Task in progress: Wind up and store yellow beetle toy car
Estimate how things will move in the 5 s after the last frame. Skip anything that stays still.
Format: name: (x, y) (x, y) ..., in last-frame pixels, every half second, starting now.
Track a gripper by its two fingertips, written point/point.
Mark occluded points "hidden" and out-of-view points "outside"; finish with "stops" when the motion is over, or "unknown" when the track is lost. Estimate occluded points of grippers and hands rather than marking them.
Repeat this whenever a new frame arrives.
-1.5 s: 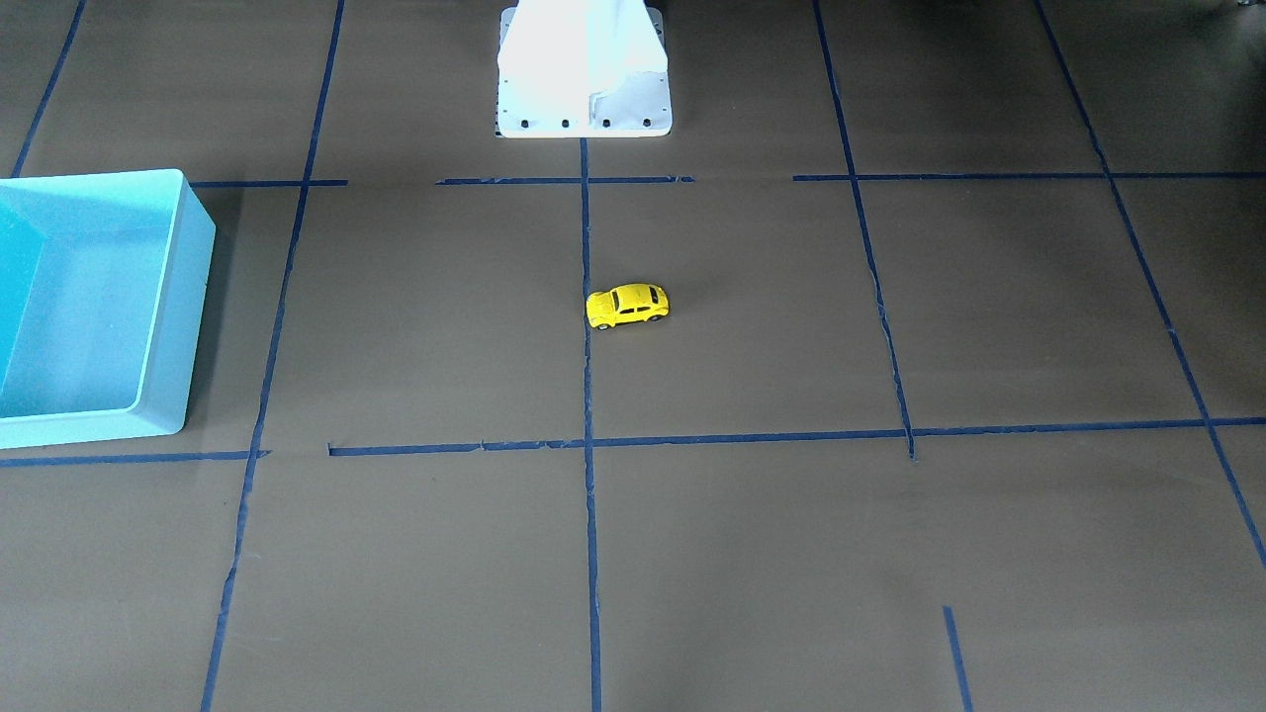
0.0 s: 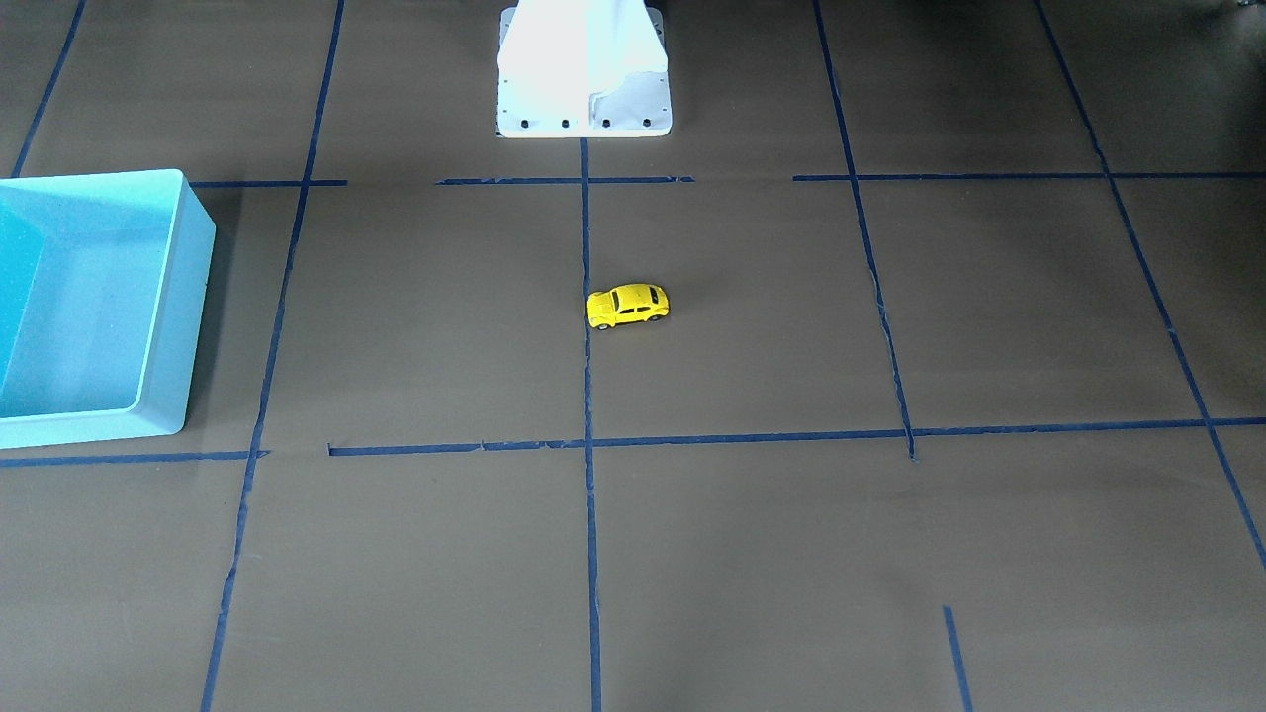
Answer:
robot's left gripper: outside outside outside/(1190, 196) (1111, 265)/(1029, 225) (926, 277)/(873, 224) (814, 262)/(783, 206) (755, 266)/(738, 209) (705, 288)/(692, 230) (664, 317)/(653, 258) (653, 326)/(642, 268) (641, 322)/(632, 265)

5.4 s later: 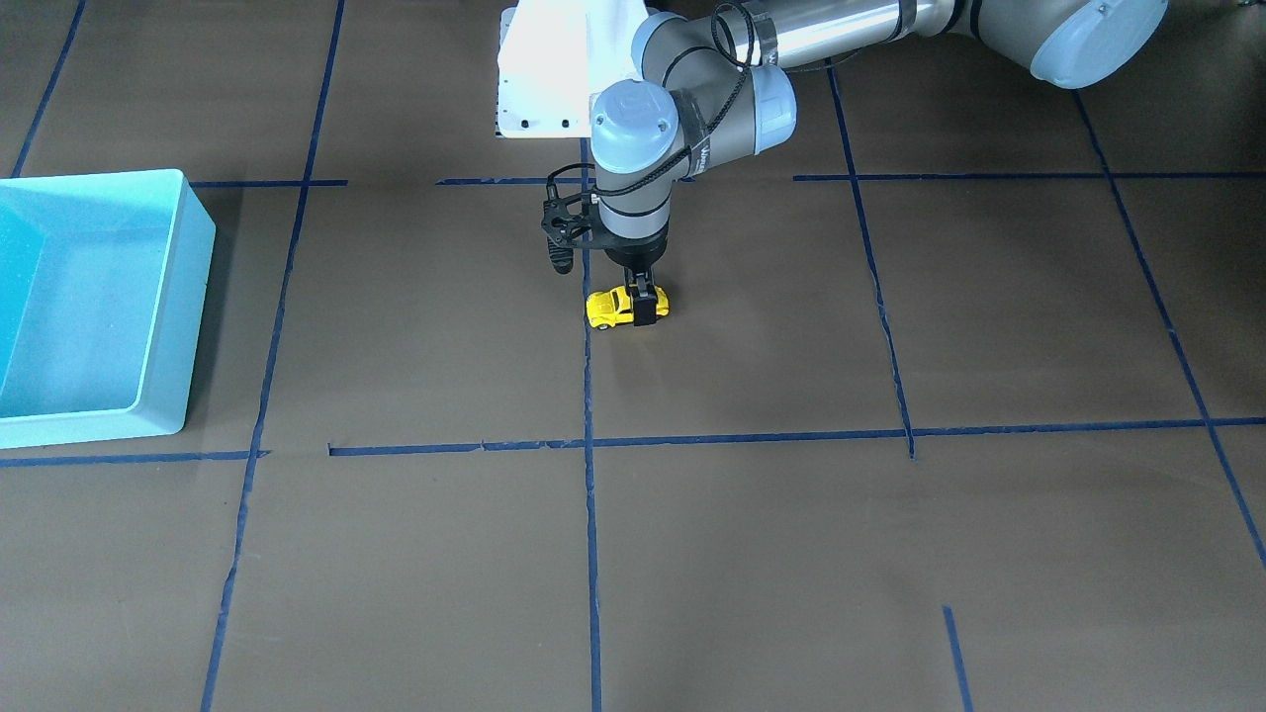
yellow beetle toy car: (627, 305) (627, 305) (627, 305) (627, 305) (626, 302) (626, 297) (621, 297) (615, 301) (615, 302) (629, 301) (655, 297)
robot's left gripper: (639, 319)/(630, 263) (633, 326)/(622, 271) (630, 326)/(620, 274) (627, 324)/(618, 275) (628, 313)/(622, 285) (626, 307)/(621, 280) (622, 310)/(619, 282) (612, 313)/(610, 286) (609, 315)/(608, 288) (619, 319)/(618, 292) (646, 314)/(644, 287)

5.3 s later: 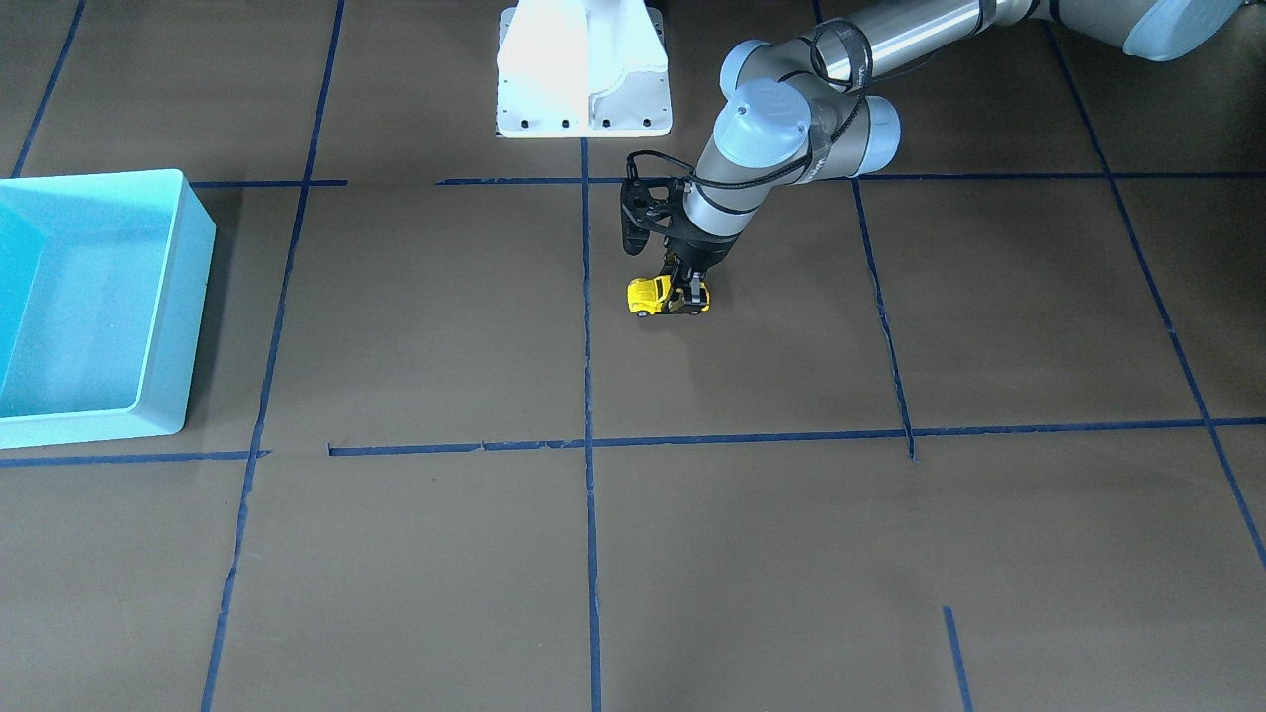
yellow beetle toy car: (669, 295) (705, 297) (742, 300) (788, 297) (777, 294) (598, 300) (438, 306) (339, 311) (261, 314) stops
robot's left gripper: (664, 309)/(662, 282) (693, 308)/(690, 281) (730, 314)/(727, 286) (799, 310)/(795, 284) (854, 313)/(848, 264) (864, 315)/(856, 259) (894, 299)/(872, 237) (937, 255)/(899, 193) (1037, 251)/(977, 198) (1157, 250)/(1081, 216) (1255, 254)/(1171, 235)

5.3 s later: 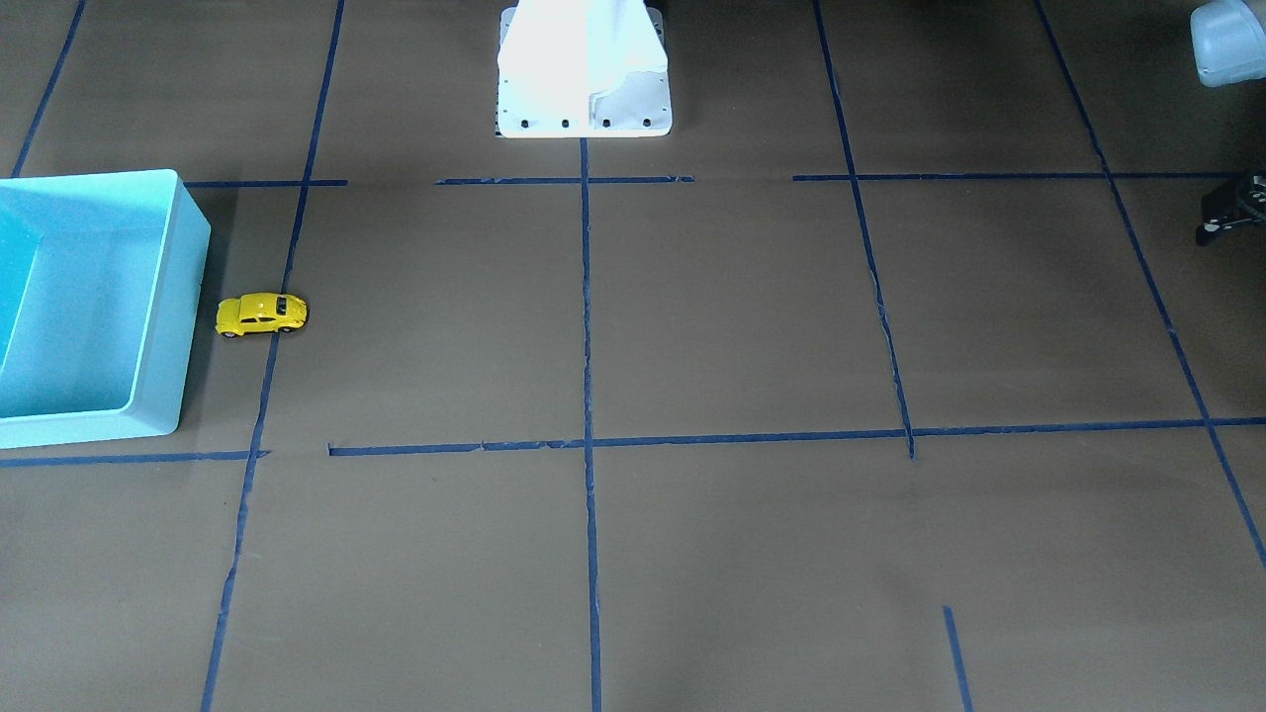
robot's left gripper: outside/(1207, 240) outside outside stops
robot's right gripper: outside outside (102, 183)/(28, 248) (154, 182)/(99, 255) (207, 204)/(166, 272) (232, 219)/(210, 279) (217, 233)/(209, 292) (240, 257)/(234, 317) (252, 263)/(250, 322) stops

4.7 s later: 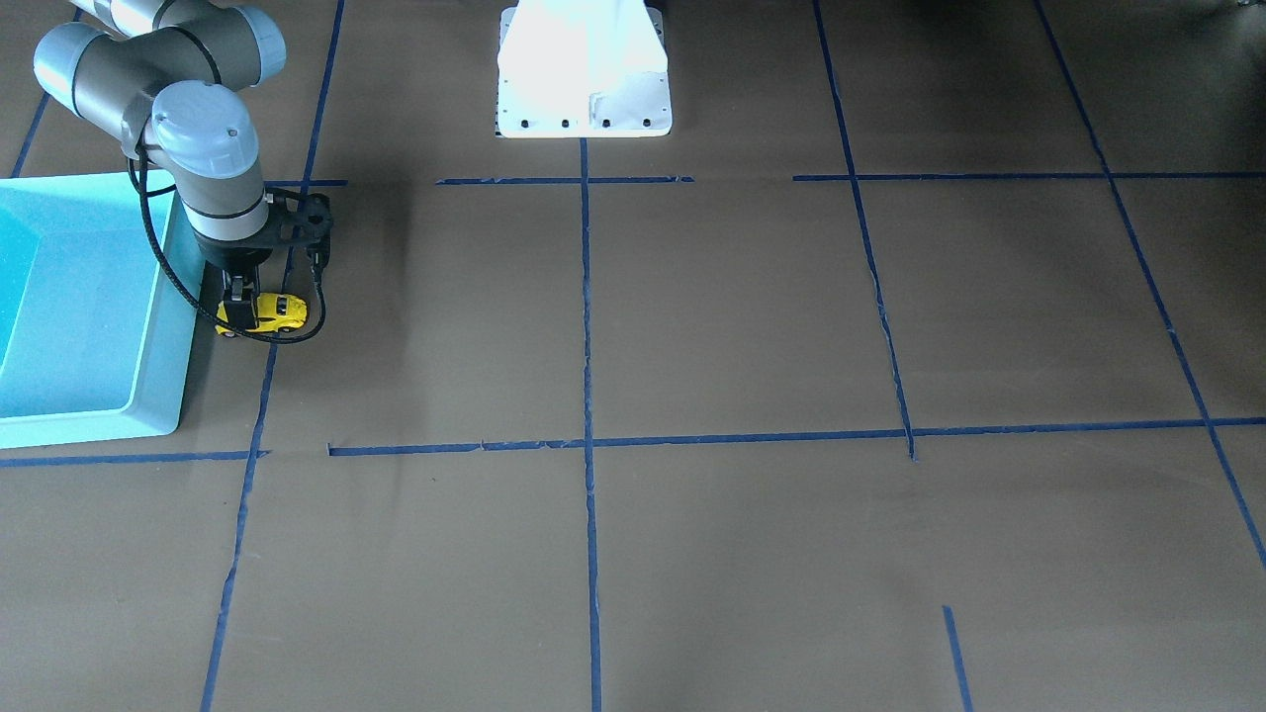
yellow beetle toy car: (261, 314) (261, 312) (249, 308) (210, 301) (171, 293) (133, 293) (96, 293) (58, 293) (68, 302) (85, 312) (99, 320)
robot's right gripper: (256, 266)/(255, 325) (260, 282)/(259, 331) (264, 300)/(264, 329) (226, 292)/(225, 323) (132, 269)/(130, 301) (56, 257)/(51, 290) (58, 274)/(52, 307) (61, 279)/(54, 312) (72, 266)/(62, 314) (75, 255)/(62, 322) outside

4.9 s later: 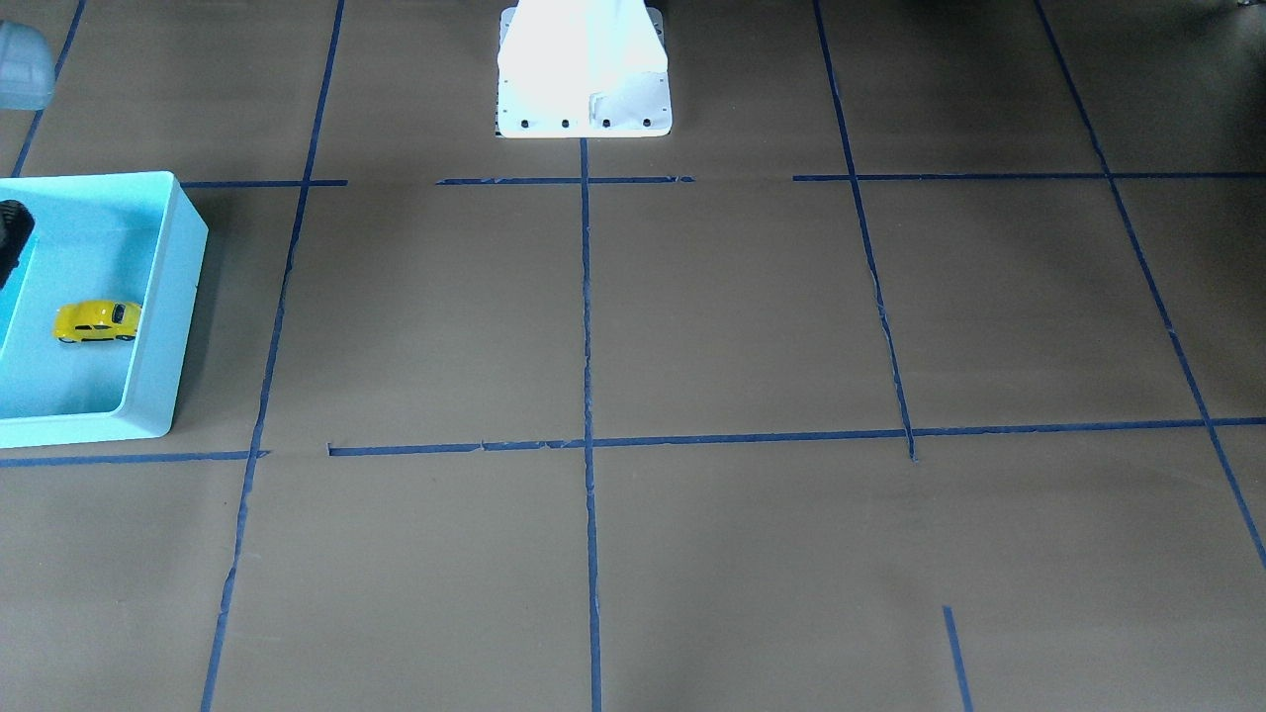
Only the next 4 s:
robot's right gripper: (11, 269)/outside outside outside outside stops

